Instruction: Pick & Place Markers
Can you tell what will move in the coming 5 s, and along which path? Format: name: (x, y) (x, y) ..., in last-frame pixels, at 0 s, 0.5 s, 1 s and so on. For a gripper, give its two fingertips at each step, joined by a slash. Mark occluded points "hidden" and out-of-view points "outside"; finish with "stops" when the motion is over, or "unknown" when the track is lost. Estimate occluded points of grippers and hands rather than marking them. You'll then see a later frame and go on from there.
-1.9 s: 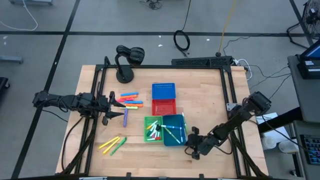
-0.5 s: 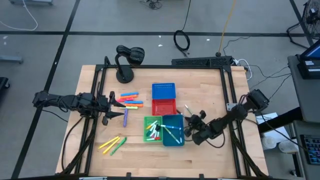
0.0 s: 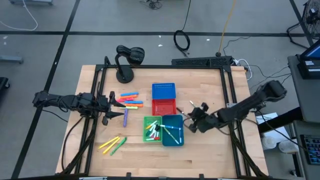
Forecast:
light green and white marker: (196, 107) (201, 102) (202, 103) (202, 103) (196, 99) (185, 110) (172, 118) (157, 121) (156, 121) (160, 121) (169, 126)
robot's right gripper: (188, 114)/(188, 114) (201, 107)/(205, 103) (203, 105)/(207, 102) (207, 104)/(209, 103) (198, 99)/(199, 99) (183, 105)/(183, 105) (162, 130)/(162, 129) (152, 122)/(152, 122) (157, 114)/(157, 114) (159, 122)/(159, 122) (172, 129)/(173, 128)

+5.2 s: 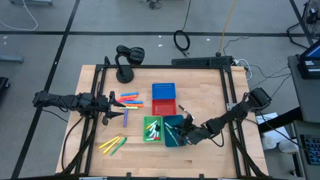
brown and white marker: (186, 112) (186, 112) (186, 112) (186, 112) (186, 112) (186, 113) (186, 113) (186, 113) (187, 112) (185, 112) (178, 132)
robot's right gripper: (171, 129)/(172, 126) (168, 138)/(168, 133) (189, 115)/(191, 111) (190, 113)/(192, 109) (188, 115)/(190, 111) (190, 115)/(190, 114) (190, 115)/(190, 114) (190, 115)/(190, 114) (189, 115)/(190, 114) (187, 110)/(187, 110) (175, 131)/(175, 131)

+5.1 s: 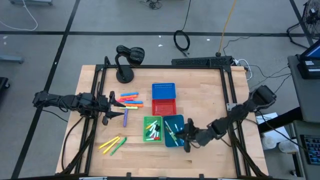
brown and white marker: (177, 137) (175, 135) (174, 133) (173, 132) (173, 132) (173, 132) (172, 132) stops
robot's right gripper: (174, 135)/(174, 134) (175, 138)/(175, 135) (174, 138)/(174, 135) (191, 145)/(191, 145) (190, 141)/(190, 141) (186, 138)/(186, 138) (184, 137)/(184, 137) (184, 137)/(184, 137) (183, 139)/(183, 139) (183, 139)/(183, 139) (189, 135)/(189, 135)

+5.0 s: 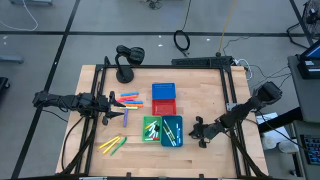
yellow highlighter: (109, 143) (109, 143) (109, 143) (109, 143) (109, 143) (109, 143) (109, 143) (110, 144) (114, 141) (129, 124) (148, 105)
robot's left gripper: (126, 107)/(125, 113) (126, 107)/(125, 113) (124, 103)/(123, 109) (130, 116)/(129, 121) (115, 136)/(116, 138) (108, 139)/(111, 143) (105, 139)/(108, 143) (108, 138)/(110, 141) (110, 139)/(110, 139) (132, 123)/(132, 124) (150, 102)/(150, 102)
robot's right gripper: (189, 135)/(189, 135) (190, 119)/(190, 119) (196, 114)/(196, 114) (196, 113)/(196, 113) (194, 118)/(194, 118) stops

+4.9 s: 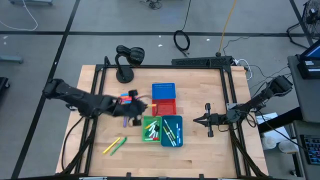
yellow highlighter: (146, 106) (155, 100) (159, 105) (163, 110) stops
yellow highlighter: (111, 145) (111, 145) (111, 145) (111, 145) (111, 145) (111, 145) (111, 145) (111, 145) (110, 144) (115, 143) (126, 135)
robot's left gripper: (148, 106)/(148, 106) (157, 100)/(157, 100) (164, 106)/(164, 106) (164, 104)/(164, 108) (142, 114)/(143, 119) (118, 132)/(121, 137) (114, 140)/(116, 144) (110, 142)/(112, 146) (108, 142)/(109, 143) (111, 141)/(111, 141) (126, 139)/(126, 139)

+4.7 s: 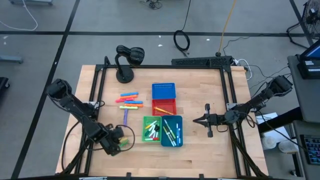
yellow highlighter: (118, 143) (132, 130) (147, 114) (159, 105) (163, 109) stops
robot's left gripper: (118, 142)/(118, 142) (133, 132)/(133, 132) (152, 114)/(152, 114) (163, 103)/(163, 103) (167, 109)/(167, 109) (165, 105)/(165, 106) (157, 111)/(157, 115) (130, 137)/(130, 141) (124, 145)/(125, 149) (123, 145)/(123, 148) (125, 141)/(128, 143)

